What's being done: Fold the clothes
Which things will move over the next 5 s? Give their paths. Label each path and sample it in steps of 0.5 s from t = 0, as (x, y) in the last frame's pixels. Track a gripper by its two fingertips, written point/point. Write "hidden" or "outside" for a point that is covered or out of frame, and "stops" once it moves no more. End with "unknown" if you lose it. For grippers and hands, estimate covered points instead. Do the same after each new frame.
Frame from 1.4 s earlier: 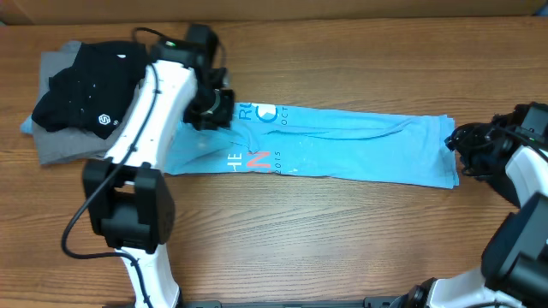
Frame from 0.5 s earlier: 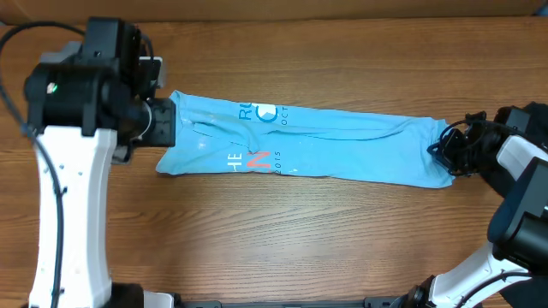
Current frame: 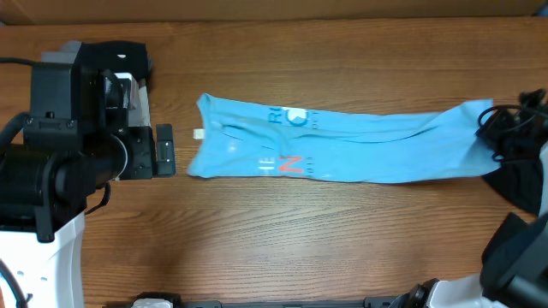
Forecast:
light blue printed T-shirt: (339, 144) (324, 143) (310, 142) (304, 142) (304, 142) (304, 142) (304, 142) (304, 142) (304, 142) (309, 143) (262, 155)
robot's left gripper: (109, 158)/(169, 155) (109, 158)/(169, 154) (109, 158)/(169, 154) (109, 158)/(169, 155) (111, 146)/(171, 143) (127, 141)/(183, 137) (142, 138)/(193, 133) (185, 144)/(224, 137) (214, 141)/(247, 135) (244, 141)/(245, 141) (181, 155)/(182, 155)
robot's right gripper: (477, 134)/(478, 135) (402, 122)/(402, 122) (355, 128)/(356, 128) (346, 125)/(356, 128) (358, 124)/(370, 128) (349, 156)/(355, 158) (304, 154)/(309, 155) (357, 127)/(381, 132) (364, 138)/(389, 144) stops

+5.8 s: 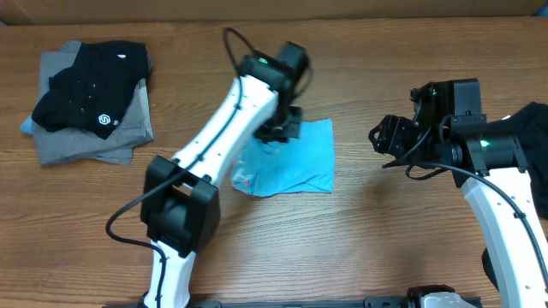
light blue printed T-shirt: (285, 157) (287, 157) (287, 157) (287, 157) (289, 159) (297, 162) (307, 166) stops
robot's left gripper: (280, 139)/(284, 140) (294, 143)/(321, 145) (251, 120)/(251, 120) (301, 163)/(301, 163) (296, 160)/(299, 160) (262, 131)/(262, 131) (331, 131)/(331, 131) (301, 121)/(305, 121) (256, 162)/(256, 162) (239, 170)/(239, 170) (240, 145)/(270, 141)
robot's right gripper: (372, 139)/(396, 148) (392, 141)/(420, 156) (392, 141)/(421, 154) (392, 141)/(421, 154) (392, 139)/(421, 152) (392, 139)/(421, 152) (392, 140)/(421, 153) (382, 122)/(408, 132) (338, 167)/(342, 167) (364, 183)/(369, 185) (347, 162)/(358, 165)

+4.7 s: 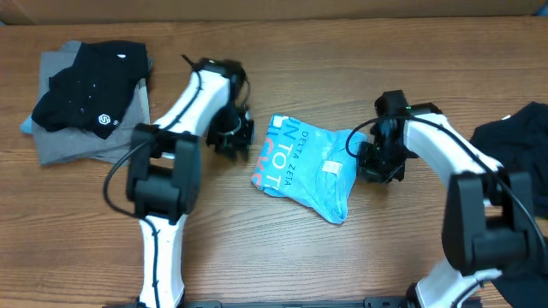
light blue printed T-shirt: (307, 165) (307, 165) (308, 166) (294, 153) (208, 71) (119, 87) (101, 91) stops
robot's left gripper: (236, 156)/(250, 156) (249, 148)/(279, 145) (270, 161)/(293, 159) (280, 163)/(282, 163) (172, 72)/(174, 72) (47, 112)/(62, 100) (30, 126)/(46, 111) outside/(50, 100) (69, 208)/(138, 201) (99, 216)/(154, 206) (101, 206)/(153, 194)
robot's right gripper: (358, 176)/(366, 179) (344, 166)/(355, 169) (341, 175)/(351, 178) (341, 177)/(348, 179) (338, 165)/(347, 168) (338, 165)/(347, 168) (339, 168)/(347, 171) (358, 110)/(383, 108) (388, 154)/(435, 139) (386, 165)/(432, 153) (402, 134)/(457, 122)

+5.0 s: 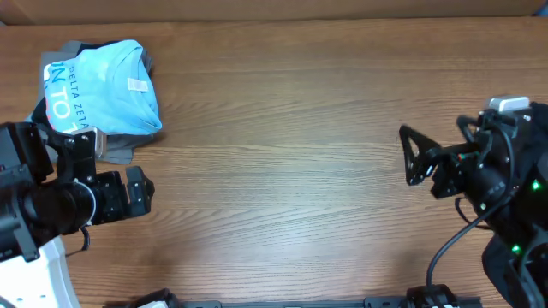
robot's left gripper: (101, 206)/(153, 194) (104, 199)/(153, 186) (107, 195)/(154, 180) (107, 194)/(154, 180) (107, 191)/(154, 178) (94, 212)/(155, 214) (105, 167)/(167, 171) (146, 173)/(196, 182) (155, 181)/(201, 189) stops
robot's right gripper: (402, 134)/(457, 122) (395, 177)/(446, 163) (376, 181)/(421, 167) (374, 183)/(417, 171) stops

